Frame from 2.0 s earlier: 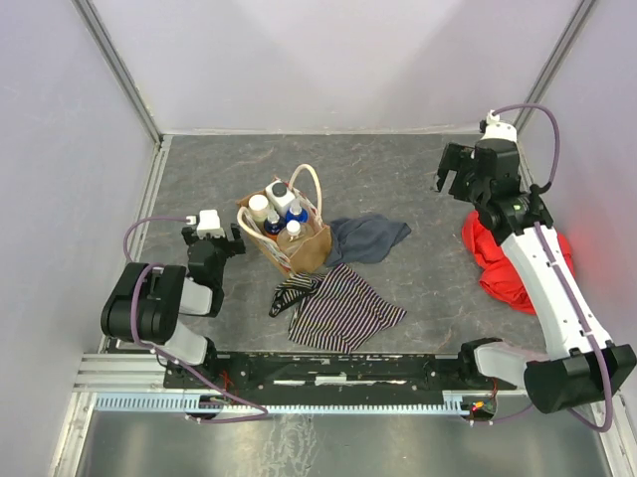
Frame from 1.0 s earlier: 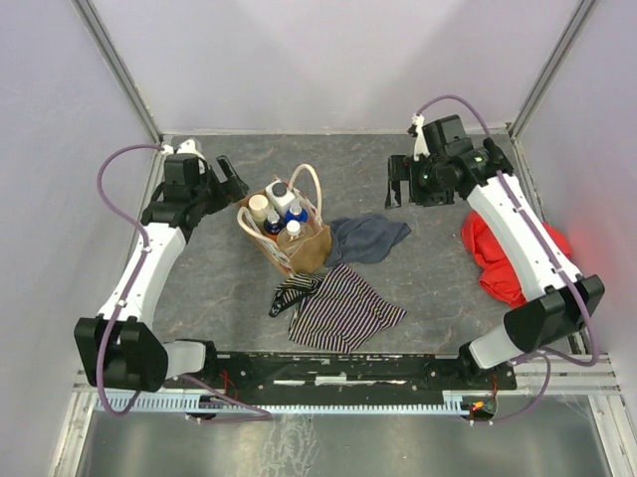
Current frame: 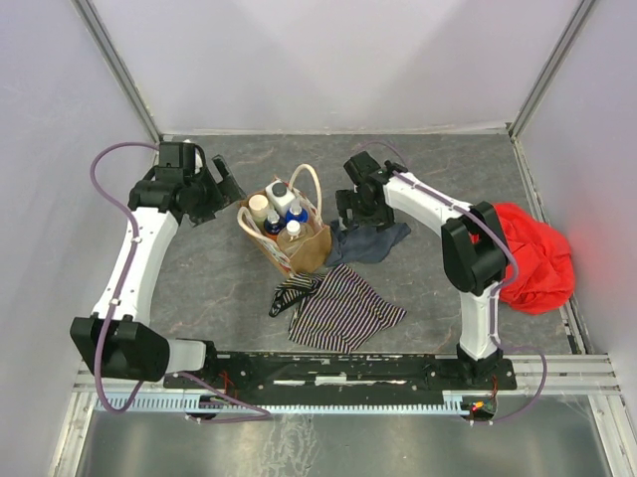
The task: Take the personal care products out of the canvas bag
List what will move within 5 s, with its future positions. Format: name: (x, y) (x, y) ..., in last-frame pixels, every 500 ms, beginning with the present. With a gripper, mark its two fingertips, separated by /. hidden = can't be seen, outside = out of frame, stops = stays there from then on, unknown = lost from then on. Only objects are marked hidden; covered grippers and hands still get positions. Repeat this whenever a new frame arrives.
blue-gray cloth: (365, 240) (372, 236) (391, 220) (418, 204) (445, 188) (451, 184) (451, 184) (451, 184) (451, 184) (460, 184) (508, 183)
striped cloth: (336, 308) (336, 308) (336, 308) (336, 308) (336, 308) (336, 308) (346, 305) (373, 283) (391, 233) (399, 180) (463, 176)
robot's left gripper: (216, 214)/(244, 196) (210, 217)/(240, 199) (209, 218)/(239, 200) (208, 212)/(238, 193) (207, 213)/(237, 194) (205, 215)/(236, 196) stops
robot's right gripper: (346, 234)/(376, 231) (356, 239)/(386, 238) (391, 198)/(419, 203) (456, 173)/(484, 180) (401, 181)/(434, 184) (353, 304)/(384, 288) (326, 327)/(352, 306) (374, 282)/(406, 281) (374, 242)/(404, 243) (385, 177)/(413, 183) (449, 172)/(476, 183)

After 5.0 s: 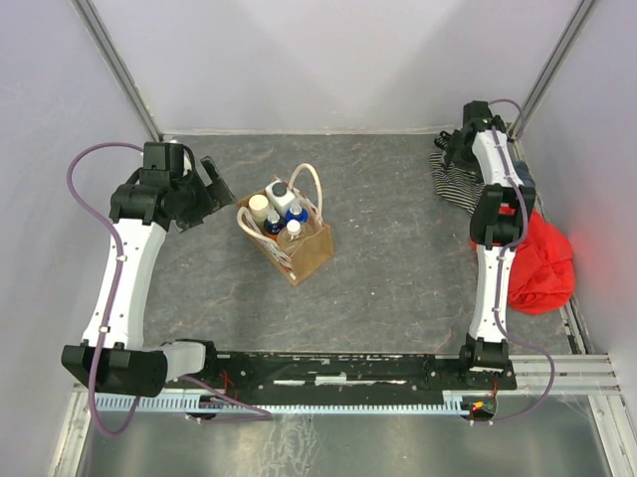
clear bottle with white cap: (296, 243) (296, 243) (296, 243) (296, 244) (294, 246) (287, 249) (286, 249) stops
robot's left gripper: (203, 219)/(234, 200) (209, 205)/(240, 189) (224, 165)/(254, 150) (230, 169)/(261, 155) (227, 172)/(258, 159) (217, 206)/(249, 192) (229, 240)/(259, 228) (249, 231)/(249, 231) stops
robot's right gripper: (447, 170)/(474, 180) (362, 154)/(398, 148) (288, 229)/(311, 212) (285, 244)/(309, 225) (288, 257)/(301, 232) (285, 256)/(291, 241) (282, 256)/(289, 241) (280, 255)/(286, 242) (271, 258)/(279, 242) (255, 255)/(264, 234) (256, 251)/(265, 229)

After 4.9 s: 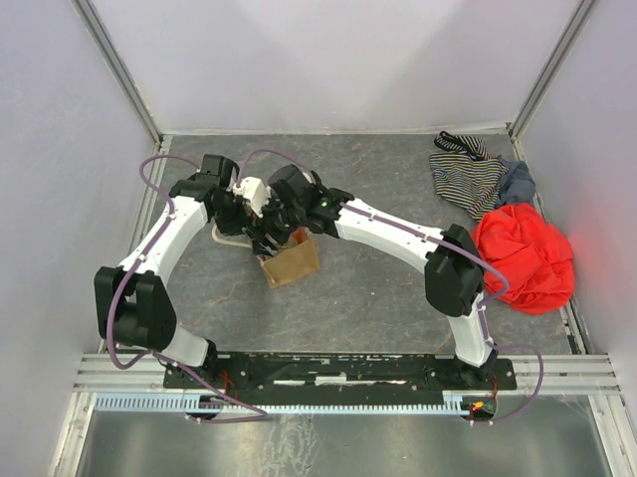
clear bottle with white cap: (281, 247) (287, 247) (288, 247) (290, 239) (290, 225) (307, 202) (357, 181) (377, 183) (383, 186) (388, 189) (389, 190)
robot's right gripper: (255, 252)/(264, 231) (277, 249)/(285, 233) (279, 250)/(287, 233) (282, 244)/(290, 227) (276, 222)/(287, 205) (284, 194)/(297, 176) (353, 148)/(371, 134) (372, 177)/(390, 168) (378, 182)/(396, 176) (347, 164)/(379, 149) (278, 207)/(293, 191)

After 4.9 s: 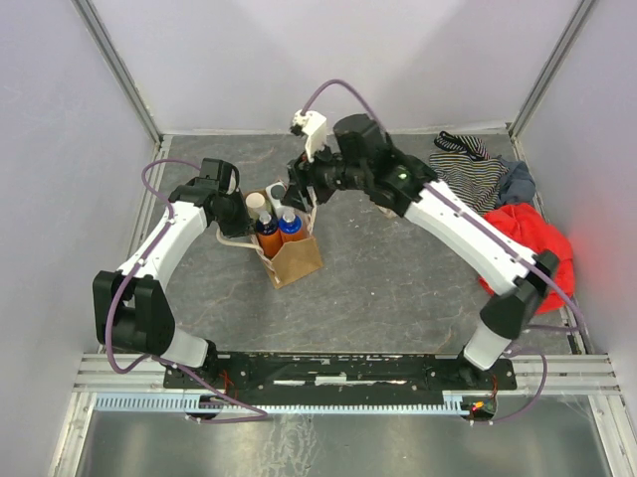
orange pump bottle with blue top: (293, 232) (293, 232) (295, 232) (295, 231) (294, 230) (290, 219) (306, 178) (362, 176) (361, 193) (359, 199) (357, 200)
robot's right gripper: (282, 200)/(297, 183) (275, 231)/(288, 217) (281, 236)/(300, 220) (279, 231)/(300, 215) (281, 232)/(296, 220) (279, 214)/(295, 201) (292, 170)/(311, 154) (351, 169)/(372, 156) (351, 188)/(370, 178) (346, 193)/(364, 185) (343, 188)/(372, 178)

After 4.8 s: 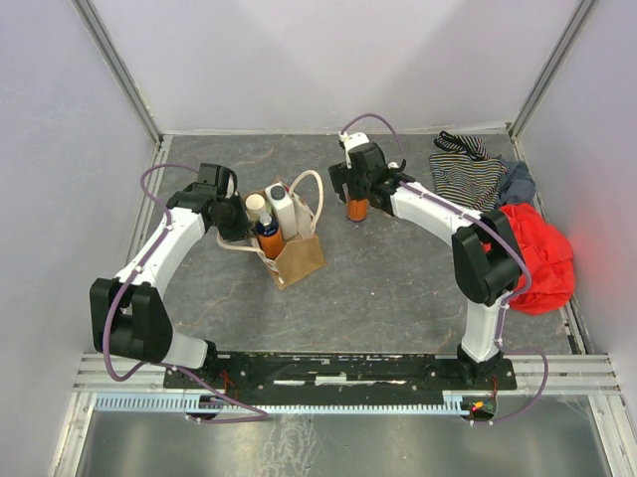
orange pump bottle with navy top: (270, 237) (270, 237) (270, 238) (271, 240) (273, 240) (273, 240) (312, 230) (352, 219) (391, 212) (382, 212) (379, 210)
robot's left gripper: (255, 236)/(256, 236) (255, 236)/(256, 236) (252, 238)/(253, 238) (251, 239)/(253, 239) (253, 240)/(255, 239) (254, 240)/(256, 239) (254, 241)/(256, 240) (254, 242)/(257, 241) (254, 242)/(257, 241) (254, 246)/(257, 245) (252, 248)/(255, 247)
robot's right gripper: (341, 192)/(369, 182) (312, 166)/(342, 148) (270, 226)/(288, 208) (259, 240)/(279, 223) (259, 237)/(282, 222) (260, 232)/(278, 222) (279, 208)/(298, 195) (336, 158)/(360, 149) (378, 201)/(401, 194) (371, 204)/(392, 198) (364, 199)/(389, 195)

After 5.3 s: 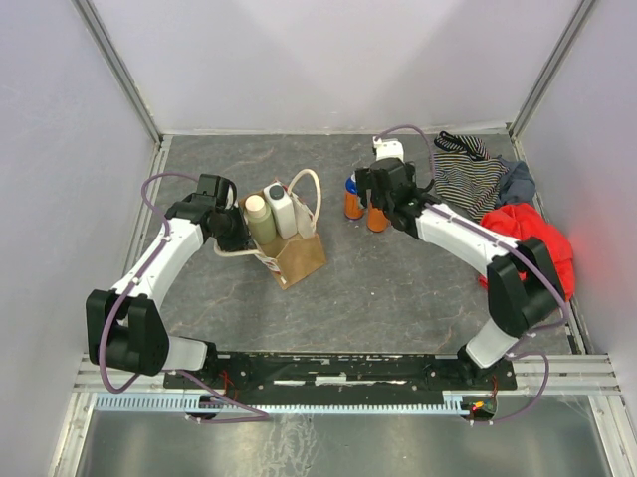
white bottle with dark cap: (282, 211) (282, 211) (282, 211) (282, 211) (282, 211) (282, 208) (282, 209) (282, 209) (269, 201) (315, 174) (388, 165)
robot's right gripper: (366, 193)/(399, 188) (309, 183)/(338, 171) (269, 214)/(291, 200) (269, 220)/(291, 207) (272, 209)/(295, 196) (267, 199)/(287, 188) (271, 199)/(286, 190) (272, 200)/(287, 191) (257, 191)/(272, 183) (315, 151)/(333, 143) (404, 172)/(425, 166)

